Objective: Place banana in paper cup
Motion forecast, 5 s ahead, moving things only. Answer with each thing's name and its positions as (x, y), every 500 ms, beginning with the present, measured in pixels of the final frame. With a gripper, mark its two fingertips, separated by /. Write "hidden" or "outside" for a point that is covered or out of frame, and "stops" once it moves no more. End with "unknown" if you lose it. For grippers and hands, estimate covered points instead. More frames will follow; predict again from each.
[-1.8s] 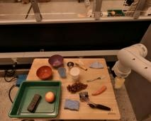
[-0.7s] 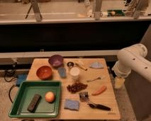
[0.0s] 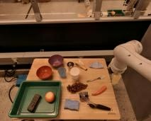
robot's right gripper: (113, 84)/(109, 67) (112, 81)/(107, 65) (109, 78)/(104, 63) (105, 75)/(100, 60) (103, 73)/(98, 58) (101, 71)/(95, 57) (98, 70)/(93, 56) (95, 70)/(89, 56) (94, 69)/(87, 56) (92, 69)/(85, 57) (90, 69)/(83, 57)

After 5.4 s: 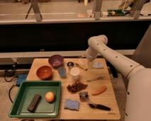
robot's right gripper: (89, 69)/(82, 57) (88, 70)/(81, 58) (87, 70)/(80, 59) (87, 71)/(81, 60) (86, 72)/(81, 60) (86, 73)/(81, 61) (86, 74)/(81, 62) (86, 74)/(82, 63) (86, 73)/(82, 63) (85, 72)/(83, 66) (85, 71)/(84, 66)

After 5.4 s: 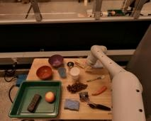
peeled banana: (80, 65) (80, 64) (80, 63) (80, 63) (80, 63) (80, 63) (79, 63) (79, 63) (78, 63) stops
robot's right gripper: (86, 73)/(83, 64) (86, 74)/(84, 62) (86, 73)/(86, 61) (86, 72)/(85, 61) (83, 72)/(83, 61) (82, 71)/(82, 62) (82, 68)/(82, 65) (85, 64)/(85, 63) (86, 63)/(86, 62) (85, 62)/(85, 61) (84, 63)/(84, 62)

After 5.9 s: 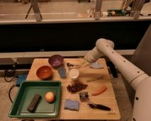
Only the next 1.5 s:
peeled banana: (76, 63) (77, 62) (77, 60) (78, 59)
robot's right gripper: (82, 65)/(82, 64) (84, 64)/(84, 63) (86, 61)/(85, 60) (85, 61)/(85, 60)

